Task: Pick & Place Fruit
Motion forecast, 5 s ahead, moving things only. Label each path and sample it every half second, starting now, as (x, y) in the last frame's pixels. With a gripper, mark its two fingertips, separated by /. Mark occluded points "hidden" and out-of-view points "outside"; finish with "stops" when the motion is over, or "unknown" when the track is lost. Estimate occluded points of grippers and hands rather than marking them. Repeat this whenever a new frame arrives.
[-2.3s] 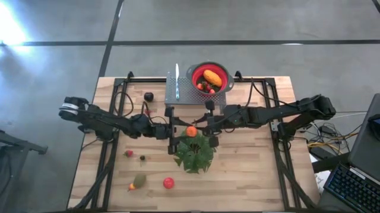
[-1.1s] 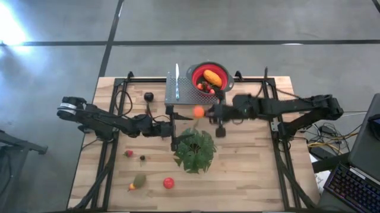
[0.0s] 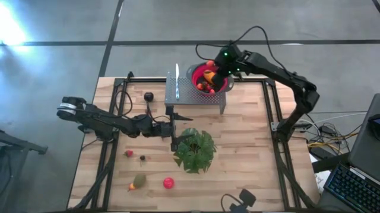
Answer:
robot's left gripper: (193, 120)/(194, 134) (193, 120)/(194, 134) (193, 120)/(194, 134) (193, 120)/(194, 135) (184, 118)/(185, 132) (164, 116)/(166, 128) (160, 119)/(165, 129) (158, 127)/(167, 133) (158, 130)/(167, 135) stops
robot's right gripper: (215, 73)/(215, 73) (216, 75)/(216, 75) (216, 75)/(218, 72) (219, 78)/(221, 74) (230, 92)/(231, 89) (235, 94)/(236, 91) stops

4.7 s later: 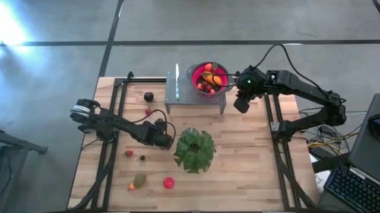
small yellow-orange fruit: (163, 135) (163, 135) (163, 132) (165, 121) (170, 116) (173, 132) (188, 135) (195, 133) (202, 131) stops
robot's left gripper: (160, 130)/(167, 135) (160, 131)/(166, 135) (160, 132)/(164, 135) (161, 113)/(165, 116) (175, 113)/(177, 119) (176, 129)/(176, 136) (191, 131)/(192, 138) (204, 128)/(205, 136) (205, 126)/(205, 134) (205, 127)/(205, 134) (203, 116)/(206, 129)
robot's right gripper: (236, 96)/(237, 93) (236, 96)/(238, 93) (236, 97)/(238, 93) (233, 96)/(235, 92) (214, 103)/(215, 99) (202, 117)/(201, 113) (202, 135)/(201, 128) (203, 138)/(201, 130) (203, 137)/(201, 132) stops

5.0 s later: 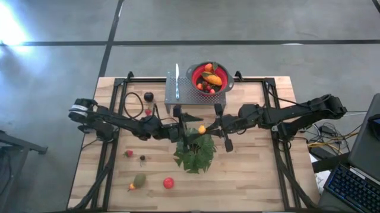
small yellow-orange fruit: (202, 130) (207, 104) (212, 78) (213, 74) (212, 75) (211, 75) (211, 79) (213, 85) (217, 89) hidden (217, 89)
robot's left gripper: (203, 116)/(206, 129) (197, 113)/(200, 127) (197, 118)/(198, 132) (197, 124)/(197, 138) (196, 124)/(197, 138) (196, 124)/(197, 138) (196, 124)/(197, 138) (196, 124)/(197, 138) (196, 124)/(197, 138) (191, 126)/(191, 140) (164, 127)/(164, 141)
robot's right gripper: (202, 134)/(202, 134) (210, 110)/(210, 110) (216, 81)/(216, 81) (216, 75)/(216, 75) (214, 78)/(214, 78) (216, 82)/(216, 82) (215, 81)/(215, 80) (211, 79)/(214, 75) (205, 71)/(207, 66) (219, 78)/(219, 76) (227, 84)/(227, 84)

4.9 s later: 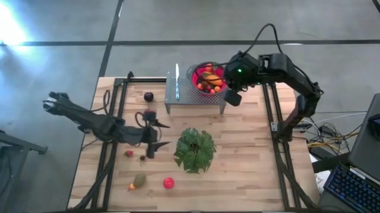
red strawberry: (148, 112) (148, 112) (148, 112) hidden hidden hidden hidden hidden (151, 111) (159, 116) (174, 122)
robot's left gripper: (169, 127)/(169, 141) (146, 108)/(154, 118) (138, 104)/(148, 109) (141, 107)/(151, 110) (143, 110)/(153, 112) (145, 110)/(154, 111) (147, 110)/(152, 111) (146, 109)/(151, 111) (152, 110)/(155, 113) (162, 113)/(162, 118) (177, 120)/(176, 127)
robot's right gripper: (226, 83)/(226, 83) (232, 87)/(232, 87) (238, 85)/(238, 85) (240, 86)/(240, 86) (237, 86)/(238, 86) (238, 86)/(238, 86) (238, 86)/(238, 86) (238, 86)/(238, 86) (233, 92)/(233, 92) (218, 109)/(218, 109) (203, 119)/(203, 119)

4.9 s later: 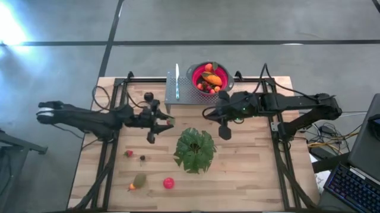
red strawberry: (170, 121) (188, 124) (192, 123) (194, 123) (197, 122) (197, 122) (208, 92) (218, 73) (216, 76) (215, 78) (213, 85)
robot's left gripper: (175, 119)/(174, 126) (192, 121)/(191, 128) (195, 120)/(195, 127) (200, 119)/(200, 127) (201, 119)/(200, 127) (201, 117)/(201, 126) (193, 108)/(195, 121) (186, 109)/(188, 121) (186, 109)/(188, 122) (186, 109)/(188, 122) (179, 112)/(180, 125)
robot's right gripper: (205, 117)/(205, 117) (196, 118)/(196, 118) (198, 123)/(199, 117) (196, 126)/(196, 117) (196, 123)/(196, 121) (196, 121)/(196, 121) (202, 96)/(202, 96) (216, 73)/(216, 73) (214, 74)/(214, 74) (213, 75)/(215, 73) (214, 77)/(217, 72)

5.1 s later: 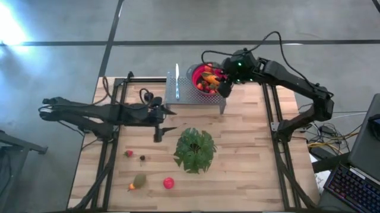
robot's left gripper: (176, 114)/(176, 127) (156, 130)/(156, 143) (130, 134)/(134, 145) (118, 144)/(126, 152) (120, 152)/(127, 160) (123, 157)/(129, 166) (121, 154)/(127, 163) (121, 153)/(126, 162) (122, 153)/(125, 159) (124, 152)/(125, 154) (124, 150)/(124, 151)
robot's right gripper: (215, 79)/(218, 74) (227, 78)/(229, 73) (227, 79)/(231, 74) (227, 79)/(231, 75) stops

